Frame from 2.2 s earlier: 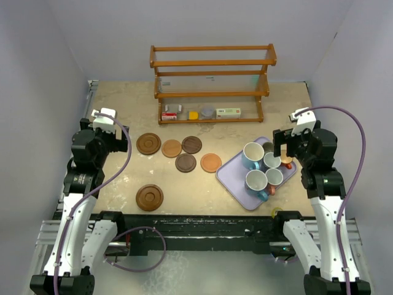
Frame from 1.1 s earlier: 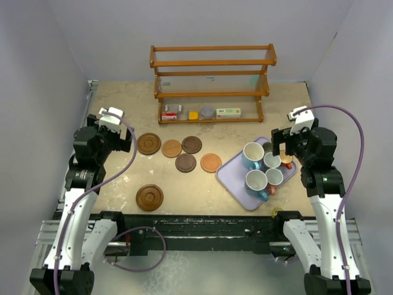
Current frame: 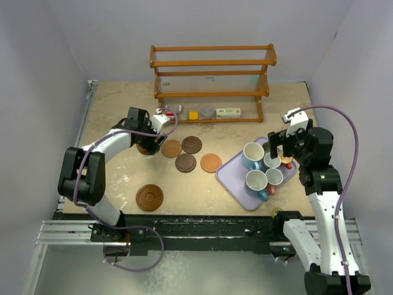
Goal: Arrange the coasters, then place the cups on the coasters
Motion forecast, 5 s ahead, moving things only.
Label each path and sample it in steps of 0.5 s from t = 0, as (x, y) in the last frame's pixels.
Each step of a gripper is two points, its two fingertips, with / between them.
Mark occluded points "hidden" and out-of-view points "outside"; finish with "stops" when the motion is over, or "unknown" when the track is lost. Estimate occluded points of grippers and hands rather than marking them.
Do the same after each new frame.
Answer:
large ringed brown coaster: (149, 144) (148, 144) (141, 145) (134, 146) stops
large ringed brown coaster: (149, 197) (149, 197) (149, 197) (149, 197) (149, 197) (149, 197) (149, 197) (147, 196) (134, 186) (127, 177) (128, 175)
robot's left gripper: (148, 139)/(159, 150) (150, 143)/(158, 151) (143, 144)/(148, 148) (133, 144)/(144, 153) (141, 166)/(146, 182) (145, 178)/(147, 195) (151, 181)/(151, 197) (146, 179)/(147, 192) (128, 170)/(132, 181) (123, 162)/(127, 171) (123, 162)/(128, 171)

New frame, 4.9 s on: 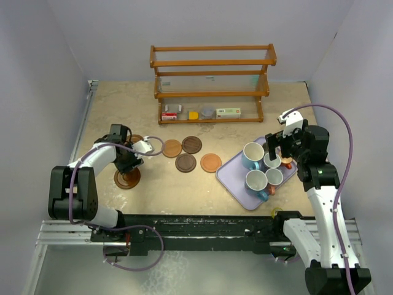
large ringed brown coaster: (127, 177) (131, 169) (133, 166) stops
small orange wooden coaster: (171, 148) (171, 148) (171, 148) (171, 148) (171, 148) (171, 148) (169, 147) (163, 143) (159, 142) (156, 142) (156, 143)
robot's left gripper: (123, 162)/(128, 171) (125, 156)/(131, 165) (127, 152)/(134, 161) (129, 146)/(137, 158) (157, 132)/(165, 144) (164, 138)/(170, 146) (160, 136)/(165, 142) (150, 134)/(155, 140) (147, 137)/(152, 143) (147, 140)/(153, 147) (169, 140)/(174, 150)

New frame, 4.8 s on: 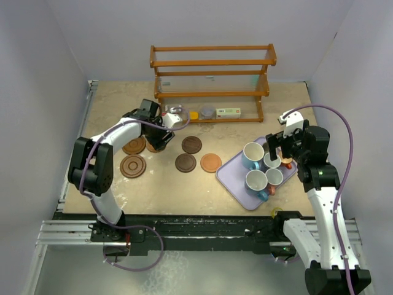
small dark wooden coaster: (185, 163) (185, 163) (185, 163) (185, 163) (185, 163) (185, 163) (179, 162) (169, 164) (160, 166) (157, 169) (156, 170)
robot's left gripper: (159, 140)/(165, 149) (184, 145)/(188, 156) (188, 148)/(191, 158) (185, 154)/(188, 162) (184, 155)/(185, 161) (177, 158)/(179, 163) (170, 159)/(172, 164) (159, 161)/(161, 167) (149, 162)/(152, 167) (146, 161)/(149, 167) (146, 161)/(150, 168)

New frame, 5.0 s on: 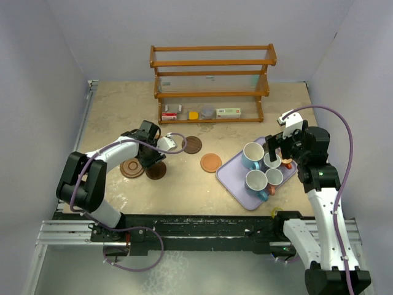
small dark wooden coaster: (192, 144) (192, 144) (192, 144) (192, 144) (192, 144) (192, 144) (192, 145) (192, 145) (190, 144) (187, 143) (184, 141)
robot's left gripper: (146, 161)/(150, 168) (150, 158)/(154, 164) (151, 155)/(154, 161) (151, 155)/(155, 160) (152, 150)/(157, 156) (163, 135)/(169, 143) (183, 134)/(188, 142) (188, 138)/(191, 143) (186, 137)/(189, 141) (181, 139)/(183, 141) (175, 139)/(177, 141)

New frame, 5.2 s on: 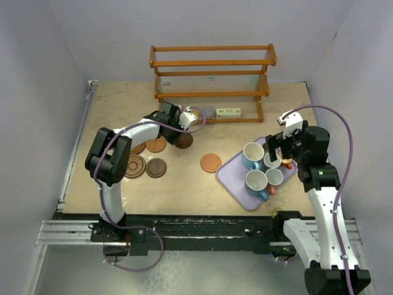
small dark wooden coaster: (183, 140) (178, 139) (177, 139) (177, 140) (177, 143) (176, 149) (176, 149) hidden hidden hidden (176, 146)
robot's left gripper: (175, 139)/(176, 141) (172, 141)/(173, 143) (174, 143)/(175, 145) (174, 144)/(176, 147) (174, 147)/(176, 149) (180, 148)/(183, 155) (185, 148)/(189, 159) (173, 150)/(176, 161) (173, 147)/(176, 158) (174, 146)/(177, 156) (195, 143)/(199, 154)

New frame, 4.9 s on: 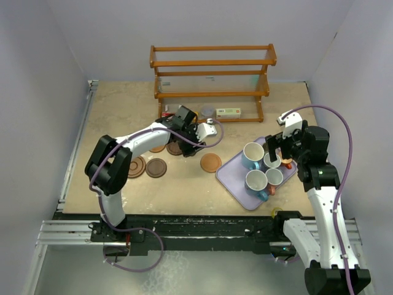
small orange wooden coaster: (211, 163) (211, 163) (210, 163) (199, 166) (188, 168) (182, 168) (179, 167) stops
robot's left gripper: (191, 144)/(195, 155) (204, 151)/(207, 162) (201, 154)/(204, 163) (191, 160)/(193, 167) (176, 161)/(178, 168) (172, 160)/(174, 166) (169, 158)/(172, 165) (166, 156)/(170, 166) (165, 144)/(172, 157) (151, 132)/(164, 148) (141, 134)/(156, 150)
robot's right gripper: (268, 146)/(291, 136) (269, 145)/(292, 136) (269, 145)/(292, 136) (268, 146)/(291, 135) (268, 146)/(291, 135) (268, 146)/(291, 135) (268, 146)/(290, 135) (267, 146)/(290, 136) (267, 147)/(289, 136) (261, 151)/(279, 137) (255, 156)/(264, 139)

